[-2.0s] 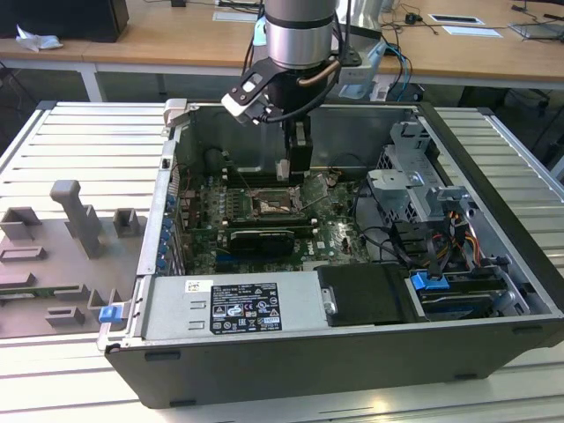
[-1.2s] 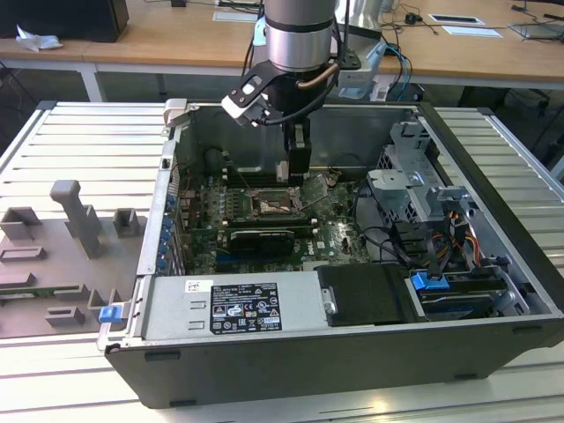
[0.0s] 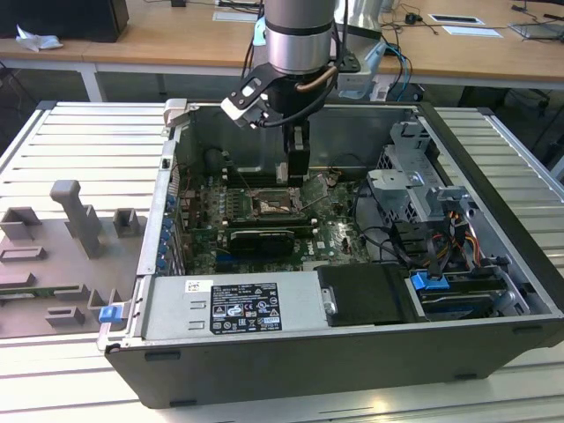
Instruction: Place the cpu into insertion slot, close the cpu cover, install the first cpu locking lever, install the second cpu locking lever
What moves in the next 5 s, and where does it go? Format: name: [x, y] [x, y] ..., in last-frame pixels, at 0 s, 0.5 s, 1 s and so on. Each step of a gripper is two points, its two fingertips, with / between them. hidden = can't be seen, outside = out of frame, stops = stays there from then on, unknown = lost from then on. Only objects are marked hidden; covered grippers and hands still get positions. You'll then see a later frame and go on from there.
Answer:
gripper: [296, 188]/[294, 169] [295, 189]/[294, 169] [295, 189]/[294, 170] [295, 190]/[294, 171] [295, 193]/[293, 174] [295, 195]/[292, 175] [295, 197]/[291, 177] stops

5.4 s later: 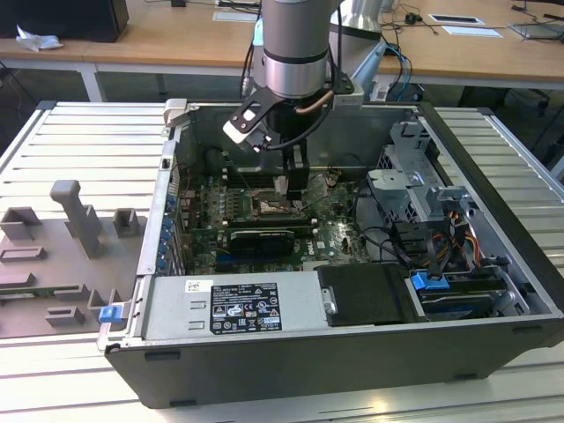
square silver CPU chip: [286, 184] [285, 185] [284, 186] [282, 188] [281, 190] [280, 192] stops
gripper: [294, 201]/[291, 181] [293, 201]/[290, 182] [291, 202]/[288, 182] [289, 203]/[287, 184] [287, 206]/[285, 186] [287, 207]/[284, 188] [286, 206]/[284, 187] [286, 206]/[284, 187] [286, 207]/[284, 188] [284, 207]/[282, 188] [279, 206]/[277, 187]

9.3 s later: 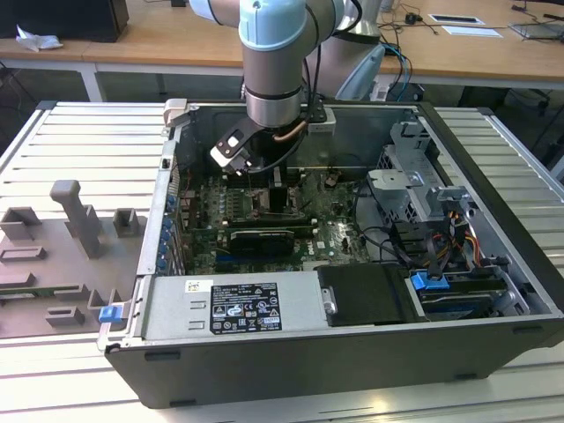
gripper: [277, 215]/[275, 194] [277, 214]/[275, 196] [277, 214]/[275, 197] [277, 215]/[275, 197] [277, 215]/[275, 195] [277, 215]/[275, 194] [277, 214]/[275, 193] [277, 211]/[275, 191] [277, 208]/[275, 193] [276, 202]/[276, 198] [276, 200]/[276, 200]

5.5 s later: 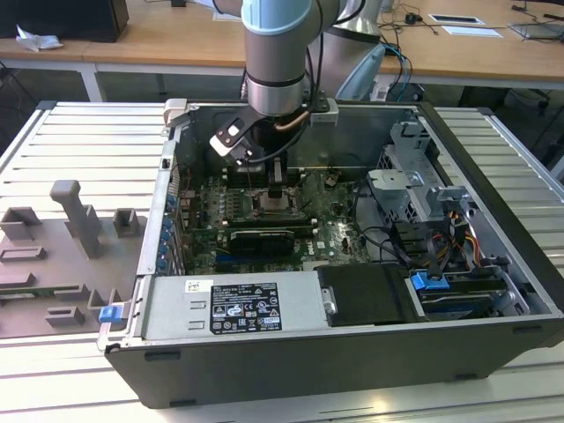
gripper: [276, 199]/[276, 198] [276, 197]/[276, 197] [276, 192]/[276, 192] [276, 189]/[276, 189] [283, 189]/[283, 188] [285, 185]/[285, 184] [291, 182]/[291, 182] [300, 177]/[300, 177] [306, 177]/[306, 177] [309, 177]/[309, 177] [318, 177]/[318, 176]

